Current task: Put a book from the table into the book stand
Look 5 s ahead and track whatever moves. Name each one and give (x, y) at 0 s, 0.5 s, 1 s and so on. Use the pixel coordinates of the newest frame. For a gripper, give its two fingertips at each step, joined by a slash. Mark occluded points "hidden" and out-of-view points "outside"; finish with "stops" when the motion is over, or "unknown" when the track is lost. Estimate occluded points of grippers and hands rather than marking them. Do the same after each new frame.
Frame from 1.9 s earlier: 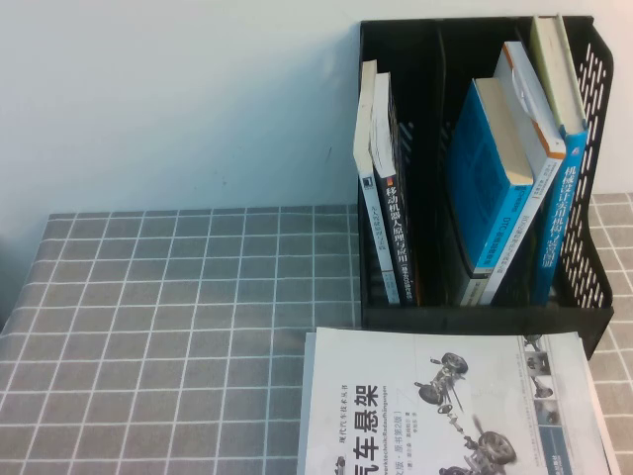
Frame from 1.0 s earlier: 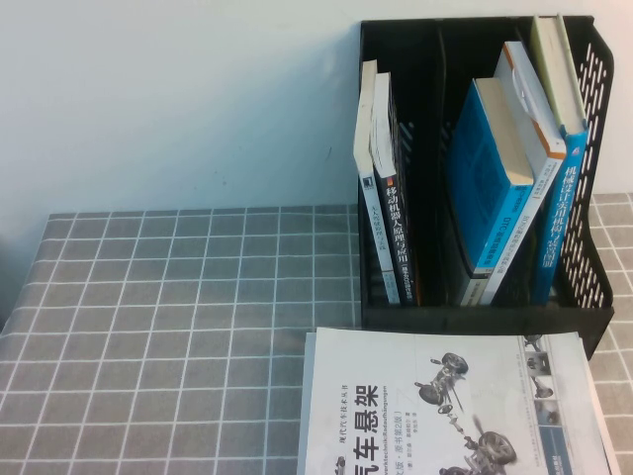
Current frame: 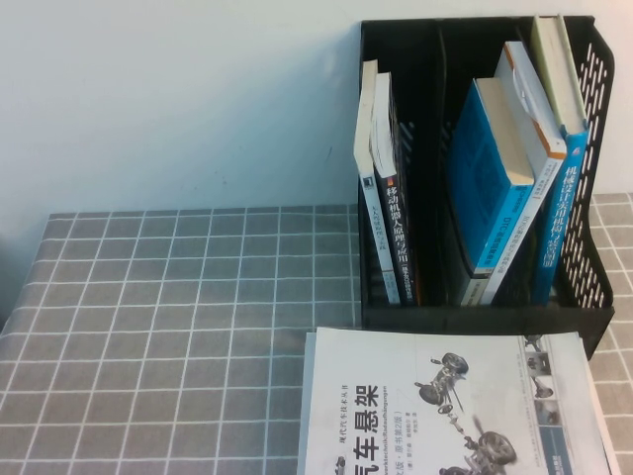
white car suspension book: (452, 426) (452, 426) (452, 426) (452, 426) (448, 425) (427, 421) (396, 420) stops
robot's left gripper: outside outside (134, 377)/(134, 377) (217, 332)/(217, 332) (221, 354)/(221, 354) (223, 345)/(223, 345) (224, 358)/(250, 340) (262, 415)/(291, 388) (231, 395)/(250, 364) (258, 424)/(275, 391) (293, 442)/(310, 418)
robot's right gripper: outside outside outside outside (611, 431)/(611, 431) (574, 429)/(574, 429) (543, 428)/(544, 428) stops

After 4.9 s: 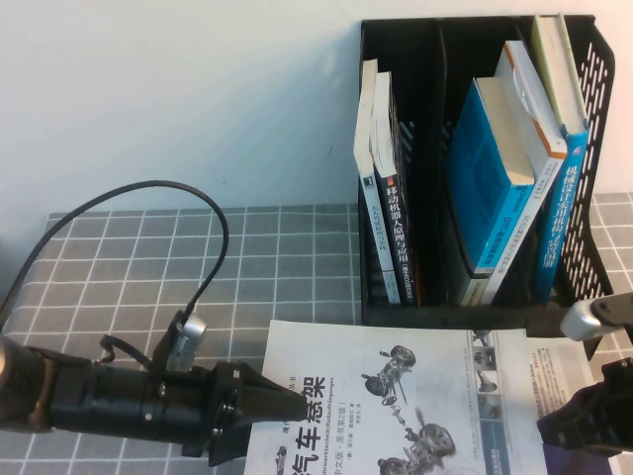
white car suspension book: (395, 420) (396, 419) (388, 361) (412, 290) (550, 163) (548, 103) (542, 99) (550, 117) (548, 150) (556, 171) (564, 172)
robot's left gripper: (289, 441)/(307, 414) (302, 436)/(306, 430) (292, 387)/(297, 382) (299, 296)/(306, 293) (478, 152)/(491, 149) (479, 32)/(493, 25) (494, 25)/(511, 22) (508, 27)/(526, 23) (542, 95)/(558, 94) (541, 100)/(594, 101) outside
robot's right gripper: (543, 428)/(543, 428) (545, 423)/(545, 423) (605, 299)/(605, 299) outside outside outside outside outside outside outside (631, 394)/(631, 394)

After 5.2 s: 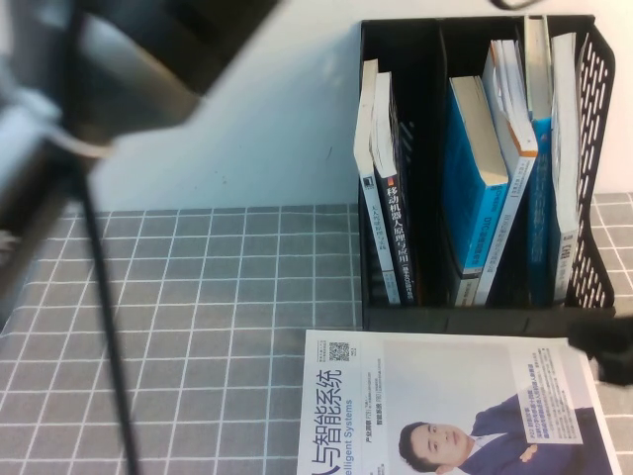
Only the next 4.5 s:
white car suspension book: (565, 171) (569, 163) (575, 155) (579, 156) (574, 160) (569, 162) stops
robot's left gripper: outside outside outside (166, 107)/(166, 108) (14, 345)/(14, 345) outside outside outside outside outside
robot's right gripper: (577, 333)/(577, 333) (527, 222)/(527, 222) (513, 190)/(513, 190) (533, 197)/(533, 197) (513, 225)/(513, 225) (597, 300)/(597, 300) outside outside outside outside

